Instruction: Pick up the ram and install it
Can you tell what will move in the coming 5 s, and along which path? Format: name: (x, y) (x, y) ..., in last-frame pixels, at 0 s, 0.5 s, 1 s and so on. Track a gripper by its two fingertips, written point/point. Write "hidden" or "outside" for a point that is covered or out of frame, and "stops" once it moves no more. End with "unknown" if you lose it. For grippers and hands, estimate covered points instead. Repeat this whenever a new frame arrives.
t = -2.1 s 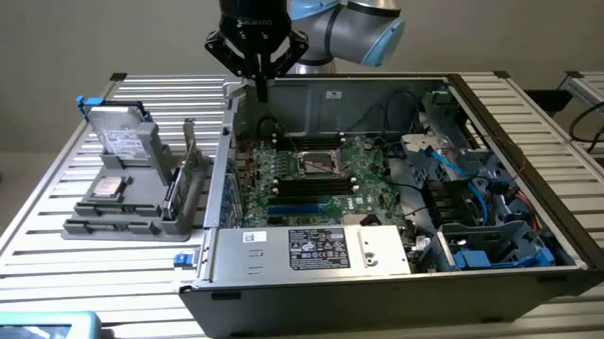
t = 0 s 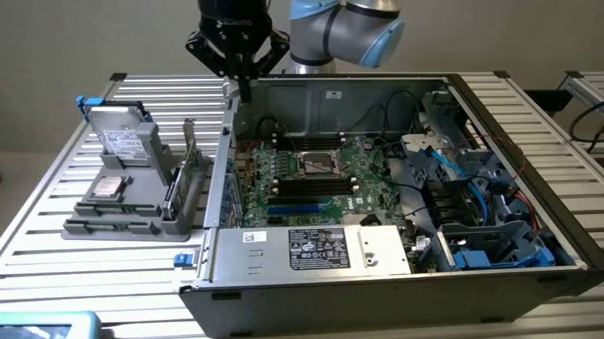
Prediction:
gripper: (246, 99)/(246, 99) (230, 100)/(230, 100) (214, 101)/(214, 101) (198, 102)/(198, 102) (182, 105)/(182, 105) (167, 108)/(167, 108) (158, 112)/(158, 112) (150, 119)/(149, 119) (144, 125)/(143, 125) (133, 129)/(133, 129) (122, 134)/(122, 134)

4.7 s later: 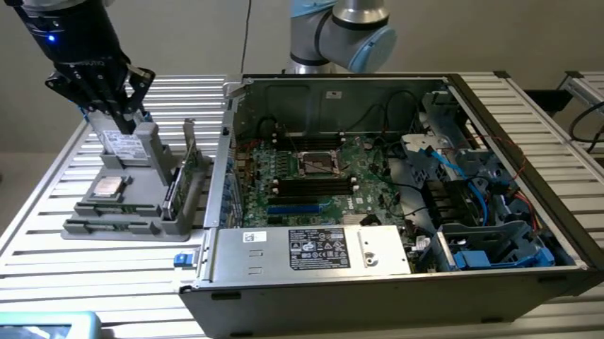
gripper: (129, 131)/(128, 131) (119, 136)/(118, 136) (112, 142)/(112, 142) (105, 145)/(105, 145) (99, 147)/(99, 147) (93, 148)/(93, 148) (91, 149)/(90, 149) stops

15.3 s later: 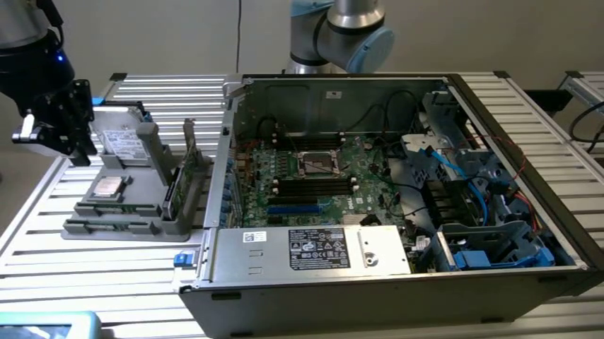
gripper: (89, 156)/(83, 166) (92, 161)/(86, 171) (92, 170)/(86, 180) (93, 177)/(88, 187) (96, 180)/(89, 193) (99, 184)/(91, 198) (104, 188)/(97, 202) (107, 191)/(100, 206) (109, 195)/(102, 210) (111, 200)/(104, 215) (113, 205)/(106, 219)

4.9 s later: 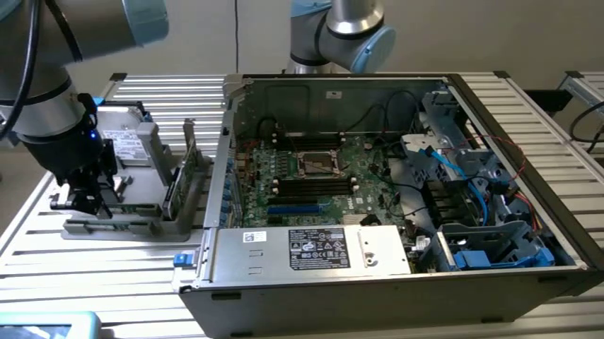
green RAM stick: (110, 227) (110, 227) (110, 227) (110, 227) (111, 227) (111, 226) (111, 225) (110, 223) (101, 213) (92, 204) (85, 195)
gripper: (112, 204)/(106, 219) (114, 207)/(108, 222) (117, 211)/(110, 225) (119, 214)/(113, 228) (120, 216)/(114, 230) (121, 217)/(115, 232) (121, 220)/(116, 230) (114, 218)/(113, 220) (107, 210)/(107, 212) (101, 202)/(100, 203) (94, 193)/(93, 194)

